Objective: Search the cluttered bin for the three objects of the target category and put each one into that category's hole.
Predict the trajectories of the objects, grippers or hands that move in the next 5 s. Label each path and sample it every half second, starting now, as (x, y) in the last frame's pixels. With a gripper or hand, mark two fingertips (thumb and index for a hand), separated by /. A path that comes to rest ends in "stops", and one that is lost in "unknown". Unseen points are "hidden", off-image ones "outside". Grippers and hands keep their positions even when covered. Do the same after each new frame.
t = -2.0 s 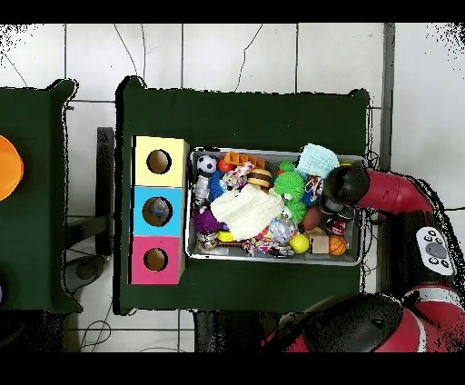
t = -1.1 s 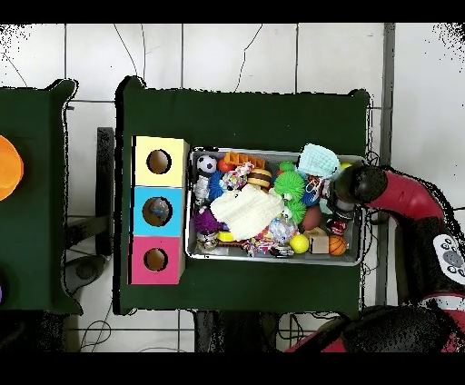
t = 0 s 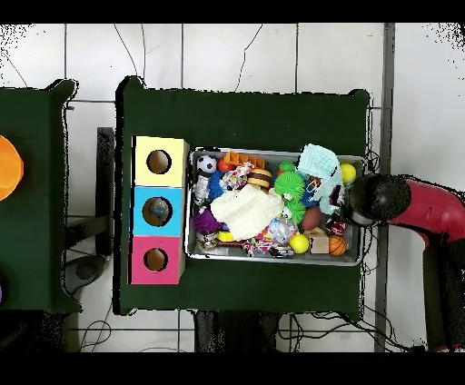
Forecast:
gripper: (340, 198)/(355, 201) (325, 197)/(339, 199) (298, 199)/(312, 201) (281, 200)/(294, 201) (282, 206)/(295, 208) (285, 200)/(297, 203) (288, 201)/(301, 203) (298, 192)/(313, 195) (298, 191)/(312, 194) (291, 194)/(305, 197) (284, 207)/(299, 210)

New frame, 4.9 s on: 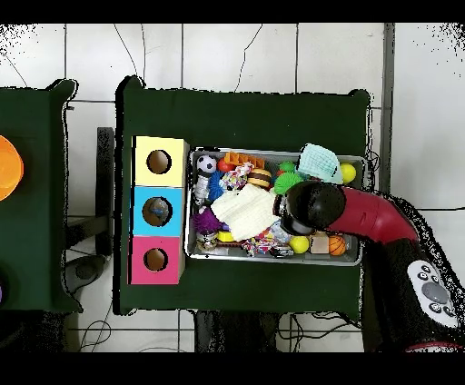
gripper: (284, 207)/(299, 210) (275, 225)/(290, 227) (278, 223)/(292, 226) (282, 221)/(296, 224) (281, 224)/(295, 227) (278, 226)/(291, 229) (278, 226)/(292, 229) (281, 227)/(290, 229) (286, 228)/(286, 228) (286, 228)/(286, 228) (281, 227)/(293, 230)

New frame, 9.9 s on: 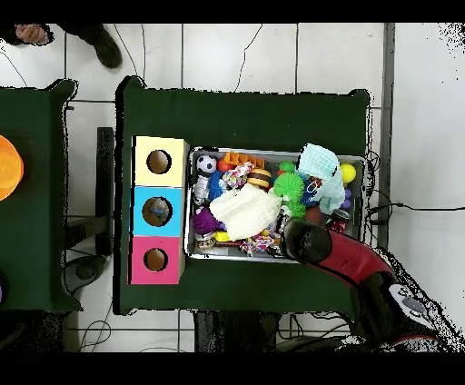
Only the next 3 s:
clear plastic-wrapped item: (282, 227) (286, 222) (287, 218) (287, 218) (287, 218) stops
purple bowl: (0, 293) (0, 293) (0, 293) (0, 293) hidden (0, 260) (0, 259)
human hand: (17, 29)/(20, 38) outside outside (1, 206)/(7, 216) (0, 256)/(3, 267) (4, 250)/(11, 259) (8, 226)/(15, 243)
gripper: (286, 223)/(298, 227) (288, 218)/(299, 223) (286, 213)/(297, 218) (290, 216)/(291, 217) stops

